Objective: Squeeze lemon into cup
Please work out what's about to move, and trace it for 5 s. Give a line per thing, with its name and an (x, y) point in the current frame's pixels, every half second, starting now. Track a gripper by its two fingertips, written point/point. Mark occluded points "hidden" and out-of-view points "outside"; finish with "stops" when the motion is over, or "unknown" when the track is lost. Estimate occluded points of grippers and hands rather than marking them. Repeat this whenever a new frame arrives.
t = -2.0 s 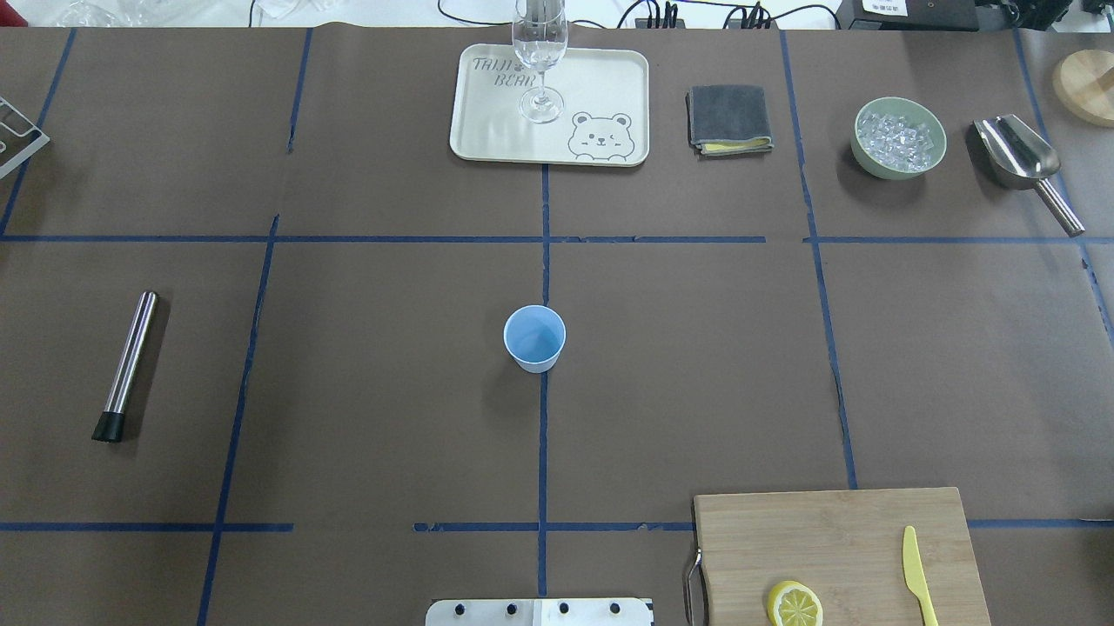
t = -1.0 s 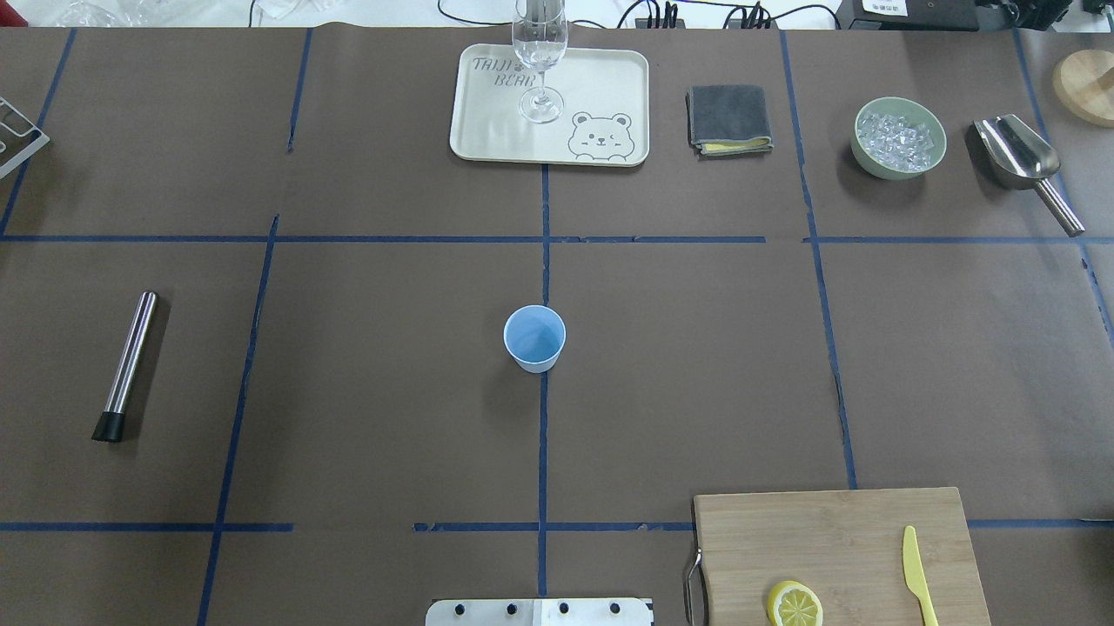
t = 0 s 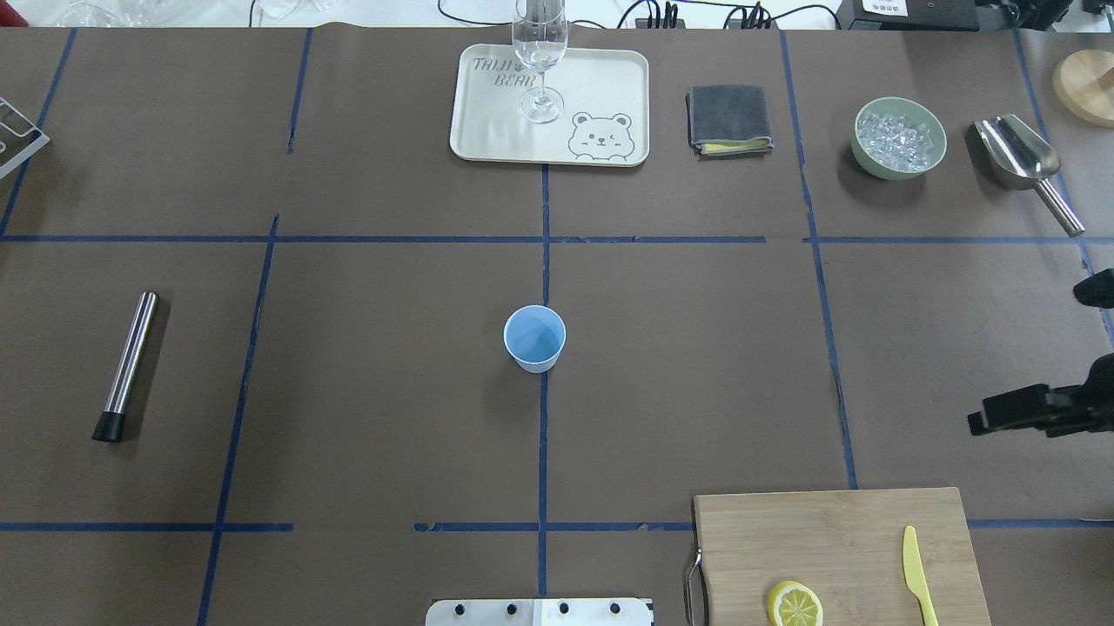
lemon slice: (796, 607) (796, 607) (796, 607) (796, 607) (796, 607) (796, 607) (796, 605) (797, 594) (800, 582) (802, 568) (802, 552)
robot's right gripper: (976, 427)/(1046, 428) (842, 539)/(917, 536) (793, 609)/(870, 612) (761, 617)/(837, 623) (764, 615)/(838, 621) (768, 614)/(836, 619) (773, 610)/(822, 615) (776, 594)/(821, 599) (784, 587)/(812, 592) (794, 575)/(815, 579) (793, 558)/(815, 562)

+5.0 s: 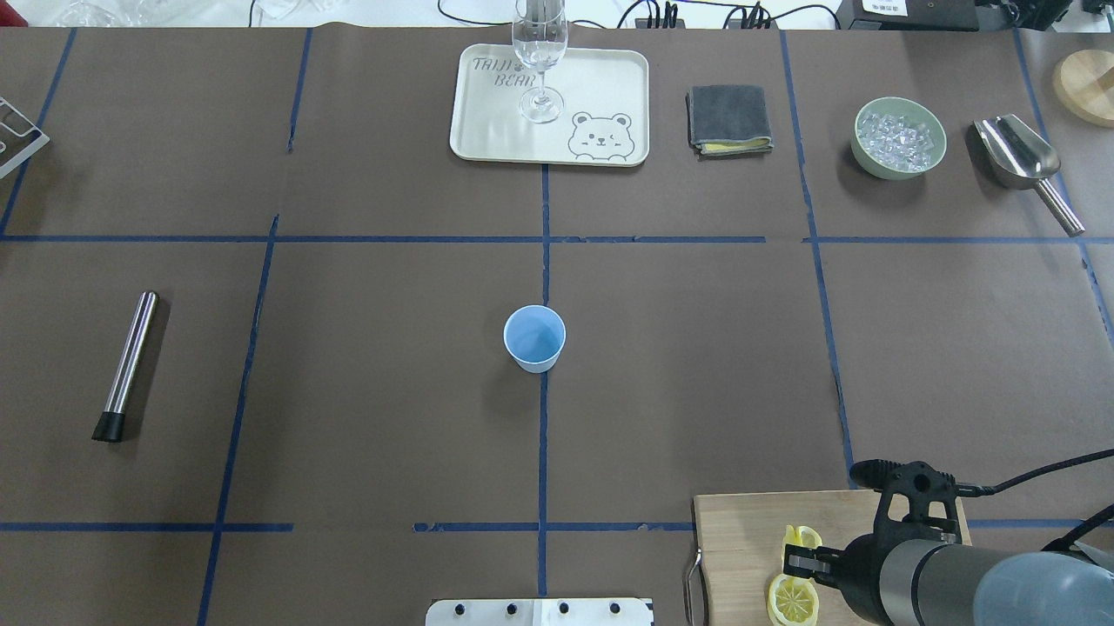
lemon slice: (802, 551) (790, 516) (740, 477) (643, 404) (573, 331) (557, 334) (541, 336) (526, 339) (531, 342) stops
robot's right gripper: (793, 557)/(815, 562) (789, 522)/(810, 528) (736, 480)/(758, 487) (639, 398)/(660, 407) (564, 319)/(584, 329) (536, 307)/(556, 317) (523, 310)/(542, 320) (522, 330)/(544, 341) (512, 326)/(552, 346) (511, 323)/(555, 344) (563, 306)/(630, 337)

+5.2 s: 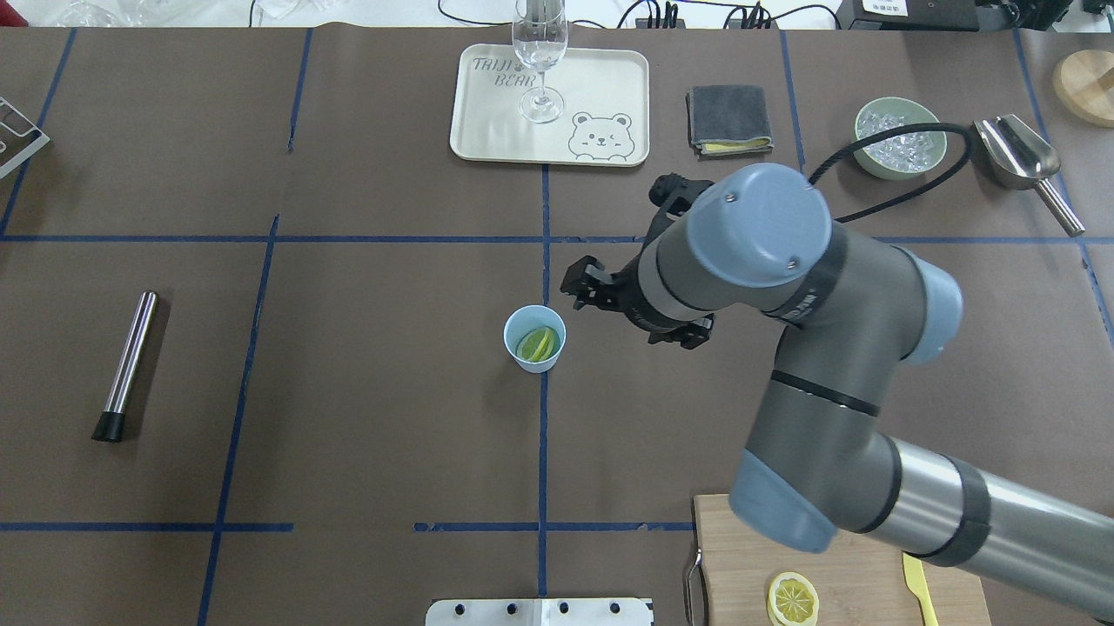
steel muddler with black tip: (125, 367) (125, 367) (125, 367) (125, 367) (125, 367) (125, 367) (126, 367) (128, 366) (148, 340) (220, 274) (381, 266)
robot's left gripper: outside (2, 286)/(63, 290) (80, 322)/(140, 326) (103, 340)/(159, 344) (113, 337)/(165, 341) (123, 337)/(170, 342) (125, 340)/(167, 344) (141, 340)/(160, 342) (166, 306)/(183, 310) (242, 238)/(261, 245) (394, 232)/(413, 244)
robot's right gripper: (603, 304)/(672, 333) (717, 307)/(788, 322) (758, 305)/(830, 315) (763, 306)/(835, 315) (763, 307)/(835, 316) (763, 307)/(835, 316) (762, 307)/(834, 316) (761, 307)/(834, 316) (762, 305)/(835, 315) (785, 314)/(859, 323) (804, 310)/(879, 321)

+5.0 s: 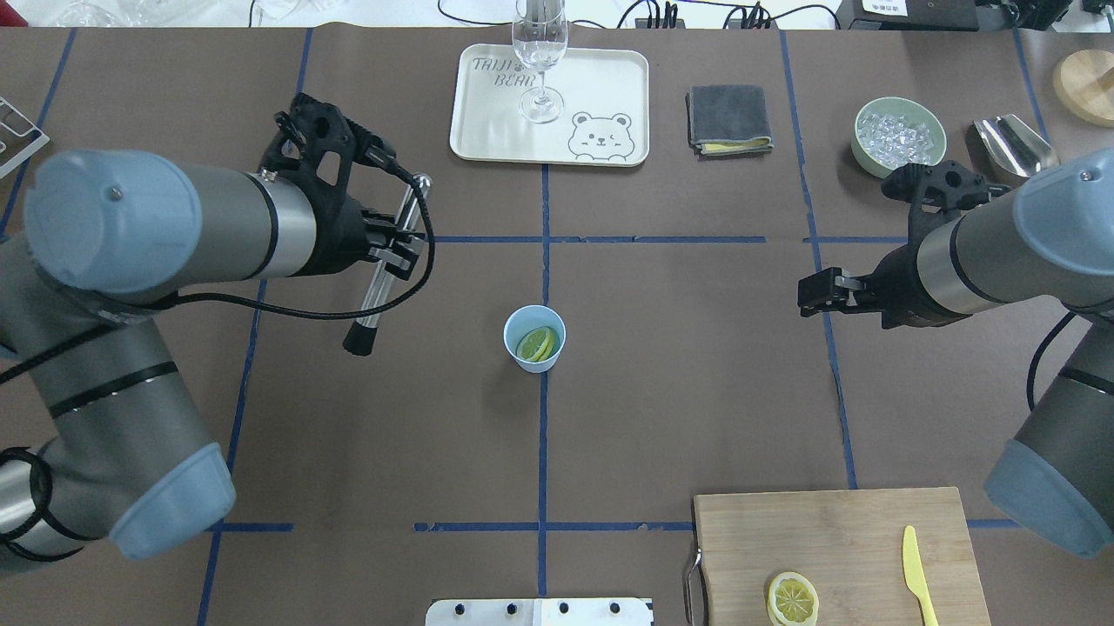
steel muddler with black tip: (386, 266) (473, 239) (501, 227) (522, 241) (541, 270) (540, 293) (537, 298) (539, 298) (560, 277) (555, 247) (501, 245)
robot's left gripper: (398, 231)/(418, 244) (486, 206)/(507, 219) (500, 194)/(524, 205) (530, 215)/(554, 225) (539, 243)/(562, 253) (539, 270)/(560, 279) (535, 278)/(556, 287) (537, 277)/(559, 287) (562, 247)/(586, 258) (564, 208)/(589, 221) (504, 213)/(525, 228)
robot's right gripper: (805, 310)/(880, 320) (833, 301)/(907, 310) (854, 301)/(927, 309) stops

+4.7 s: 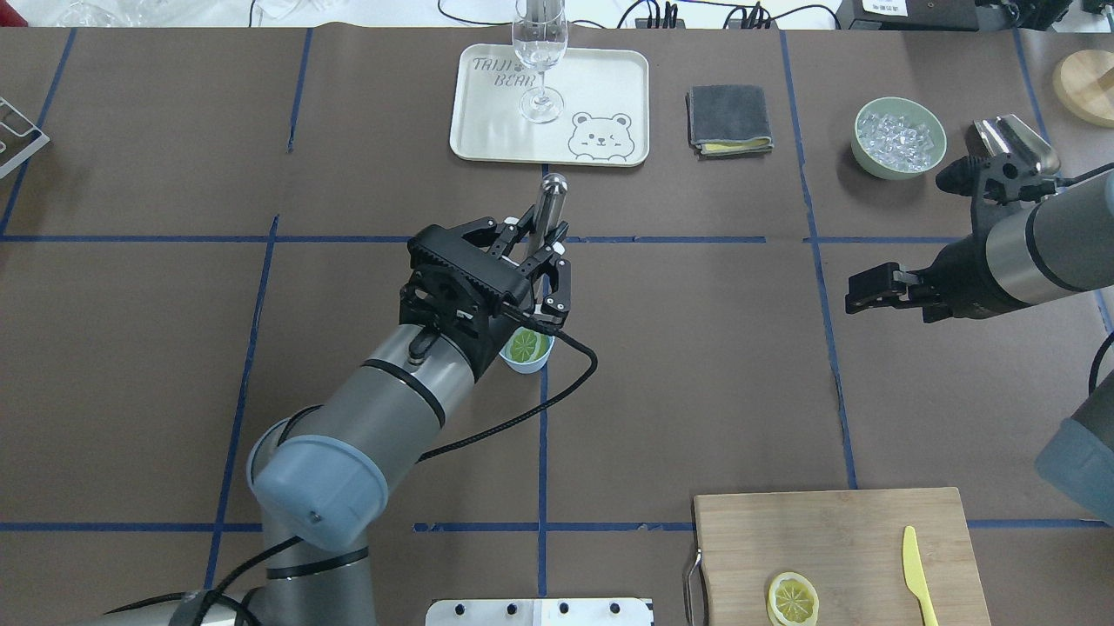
steel muddler with black tip: (540, 247) (466, 244) (337, 269) (233, 289) (157, 317) (118, 339) (107, 346) stops
robot's left gripper: (542, 216)/(565, 229) (461, 215)/(481, 229) (365, 234)/(382, 247) (231, 262)/(247, 269) (144, 301)/(163, 302) (121, 316)/(141, 317) (118, 318)/(137, 321) stops
robot's right gripper: (850, 306)/(922, 314) (853, 308)/(925, 316) (856, 309)/(928, 318) (863, 313)/(935, 321) (875, 317)/(948, 325) stops

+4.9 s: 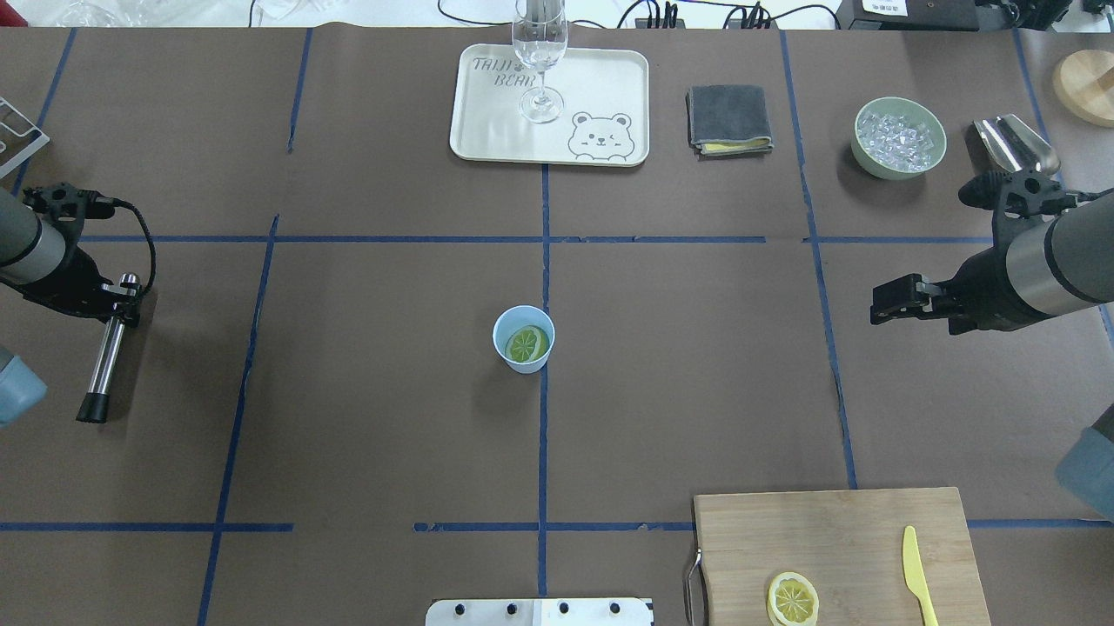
robot's left gripper: (118, 324)/(137, 325) (118, 324)/(138, 326) (108, 323)/(147, 326) (89, 307)/(152, 313) outside/(41, 274) outside outside outside outside outside outside
robot's right gripper: (875, 317)/(948, 327) (874, 317)/(947, 326) (874, 317)/(947, 326) (880, 314)/(953, 323) (967, 296)/(1039, 302) outside outside outside stops

